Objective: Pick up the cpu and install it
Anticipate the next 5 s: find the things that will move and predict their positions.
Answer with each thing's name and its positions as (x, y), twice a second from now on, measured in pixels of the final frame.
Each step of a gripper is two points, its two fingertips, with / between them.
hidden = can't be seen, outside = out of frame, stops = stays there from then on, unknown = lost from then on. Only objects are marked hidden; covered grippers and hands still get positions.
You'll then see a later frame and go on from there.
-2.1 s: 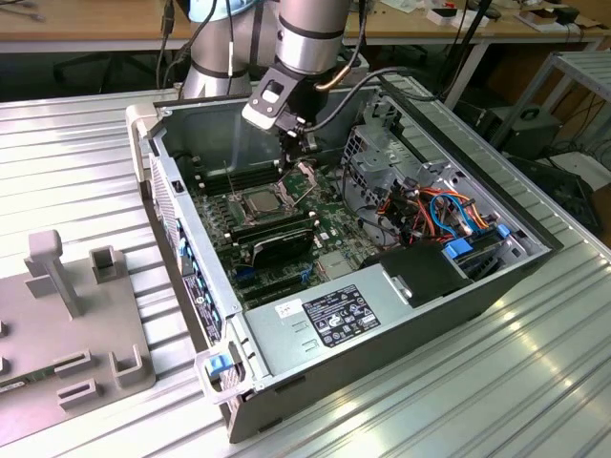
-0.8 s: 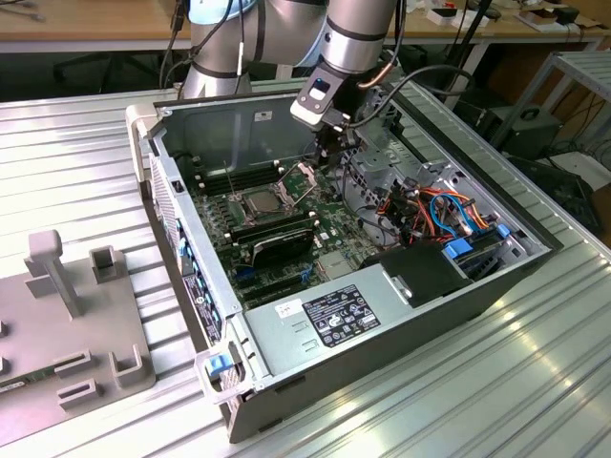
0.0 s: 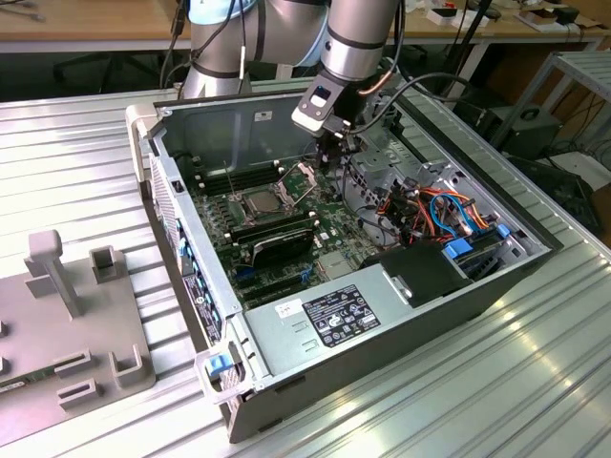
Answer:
metal CPU socket retention frame: (297, 184) (297, 184) (297, 184) (296, 184) (294, 182) (288, 180) (282, 182) (276, 187) (271, 193) (265, 199) (263, 201)
gripper: (323, 166)/(322, 166) (323, 169)/(323, 169) (323, 169)/(322, 169) (319, 170)/(319, 170) (314, 171)/(314, 171) (308, 173)/(308, 172) (301, 174)/(301, 174) (295, 175)/(295, 175) (291, 176)/(290, 176) stops

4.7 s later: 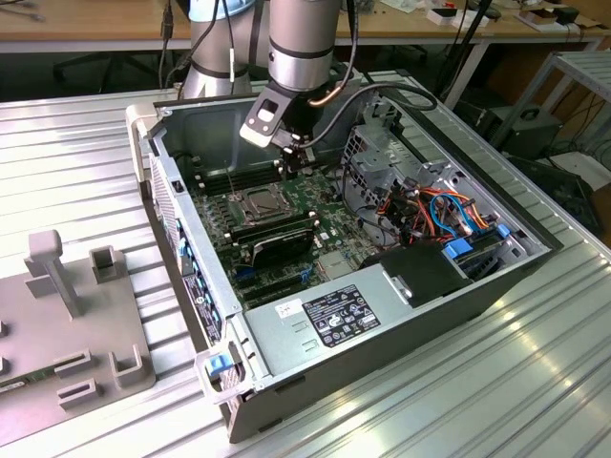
gripper: (290, 176)/(290, 176) (288, 177)/(288, 177) (282, 179)/(282, 179) (278, 181)/(278, 181) (278, 181)/(278, 181) (271, 184)/(271, 183) stops

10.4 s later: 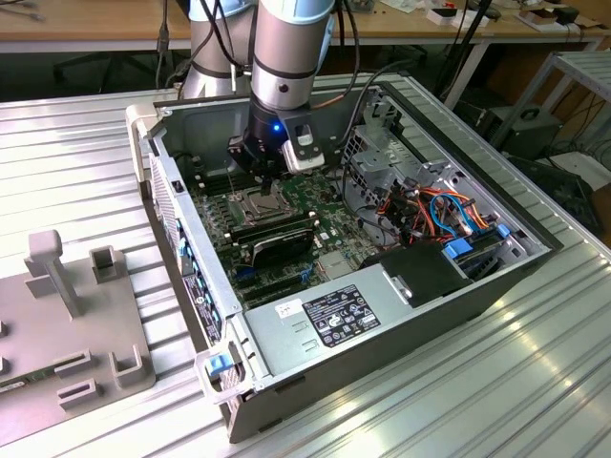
gripper: (266, 190)/(266, 190) (266, 191)/(265, 191) (265, 191)/(265, 191) (264, 192)/(264, 192) (263, 193)/(263, 193) (261, 195)/(260, 195) (260, 195)/(260, 195) (258, 197)/(257, 197) (255, 198)/(255, 199) stops

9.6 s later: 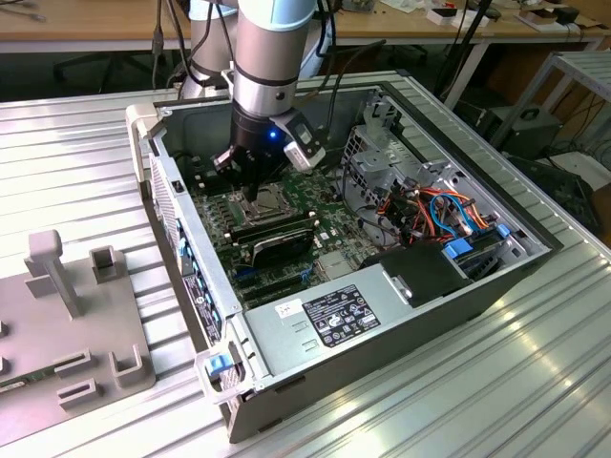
gripper: (251, 196)/(250, 197) (254, 196)/(254, 196) (264, 193)/(264, 193) (267, 193)/(267, 193) (268, 192)/(267, 192) (268, 192)/(267, 192) (266, 193)/(265, 193) (260, 194)/(260, 194) (256, 195)/(256, 195) (253, 196)/(252, 196) (250, 197)/(250, 197)

